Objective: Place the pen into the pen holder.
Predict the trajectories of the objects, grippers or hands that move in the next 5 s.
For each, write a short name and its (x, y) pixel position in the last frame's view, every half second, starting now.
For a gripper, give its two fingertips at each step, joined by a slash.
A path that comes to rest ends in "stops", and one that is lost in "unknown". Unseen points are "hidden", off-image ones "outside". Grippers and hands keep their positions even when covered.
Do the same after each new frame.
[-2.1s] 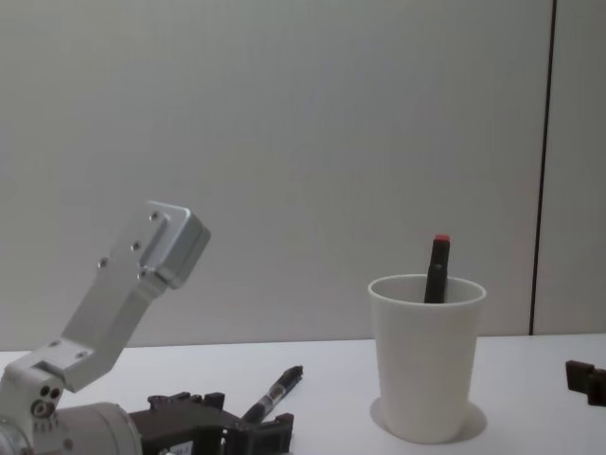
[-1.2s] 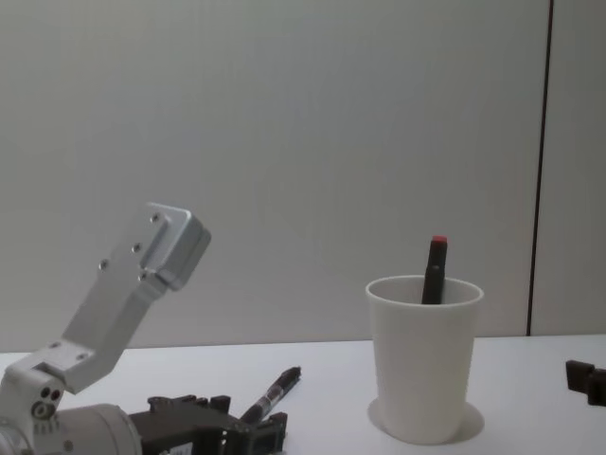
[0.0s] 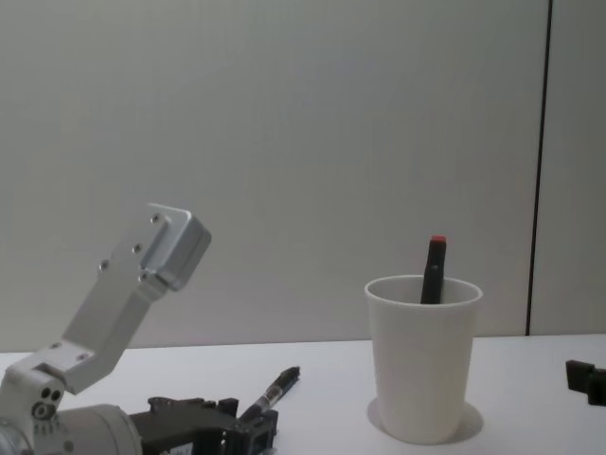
black ballpoint pen: (264, 405) (265, 404) (266, 404) (269, 404) (265, 398) (252, 385) (237, 292) (245, 177) (272, 68) hidden hidden
left gripper: (230, 406)/(271, 417) (233, 407)/(266, 417) (236, 408)/(261, 416) (238, 409)/(257, 416) (233, 404)/(251, 410) (221, 391)/(239, 398) (205, 300)/(224, 306) (209, 191)/(230, 197) (234, 86)/(257, 91) (251, 25)/(275, 28) (259, 0)/(283, 0)
right gripper: (572, 374)/(604, 355) (572, 374)/(604, 355) (572, 374)/(604, 355) (572, 374)/(604, 355) (572, 374)/(604, 355) (572, 374)/(604, 355) (572, 374)/(604, 355) (567, 364)/(604, 346) (557, 301)/(604, 290) (557, 193)/(596, 207) (555, 72)/(578, 118)

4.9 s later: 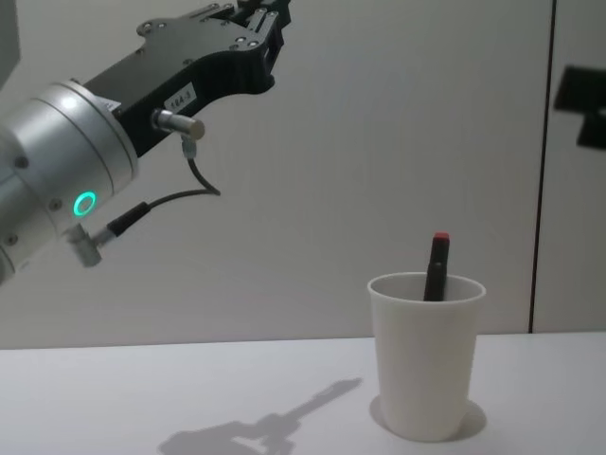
right gripper: (562, 89)/(583, 132) (527, 4)/(558, 64) (507, 0)/(495, 19) (404, 0)/(384, 10) (325, 0)/(302, 0) (313, 0)/(291, 0) (325, 0)/(302, 0) (321, 0)/(300, 0) (314, 0)/(299, 0) (308, 0)/(299, 0) (307, 0)/(300, 0)

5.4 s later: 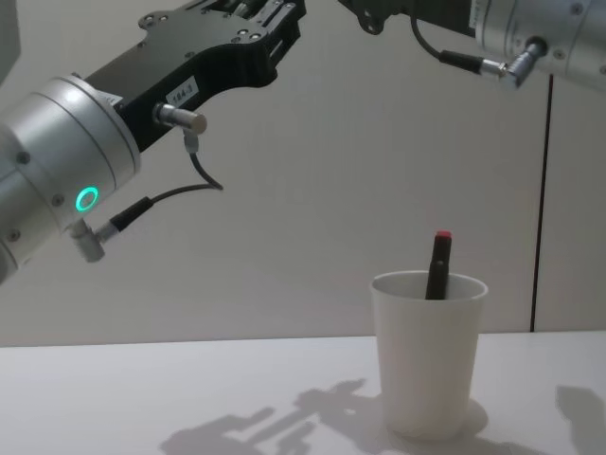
black ballpoint pen: hidden hidden hidden hidden (483, 68) (478, 100) (472, 132) (454, 160) (447, 269) (448, 336) (446, 336)
left gripper: (251, 0)/(298, 0) (236, 0)/(320, 0) (229, 0)/(329, 1) stops
right gripper: (306, 0)/(301, 0) (322, 0)/(317, 0) (388, 0)/(382, 0) (437, 15)/(447, 12) (464, 39)/(484, 35) (456, 74)/(477, 72) (449, 110)/(470, 108) (431, 138)/(451, 137) (404, 149)/(436, 147) (416, 115)/(463, 113) (454, 58)/(516, 57)

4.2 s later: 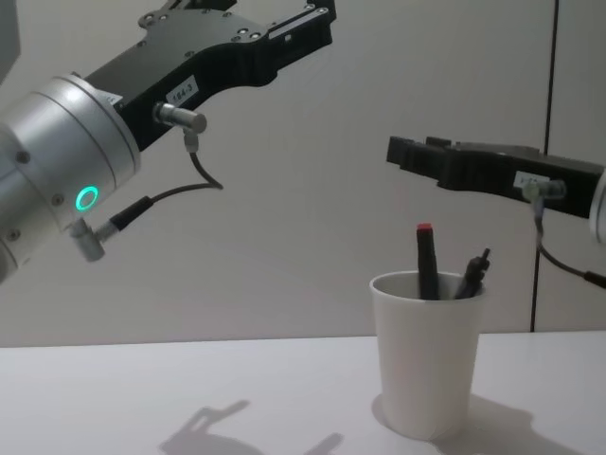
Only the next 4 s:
left gripper: (229, 0)/(329, 1) (229, 0)/(328, 2) (229, 0)/(328, 2) (227, 33)/(324, 40) (223, 115)/(316, 133) (218, 173)/(308, 199) (213, 196)/(302, 225) stops
right gripper: (393, 150)/(432, 147) (431, 92)/(484, 90) (469, 35)/(537, 34) (497, 45)/(575, 43) (508, 159)/(591, 149) (517, 233)/(603, 221) (523, 249)/(604, 239) stops

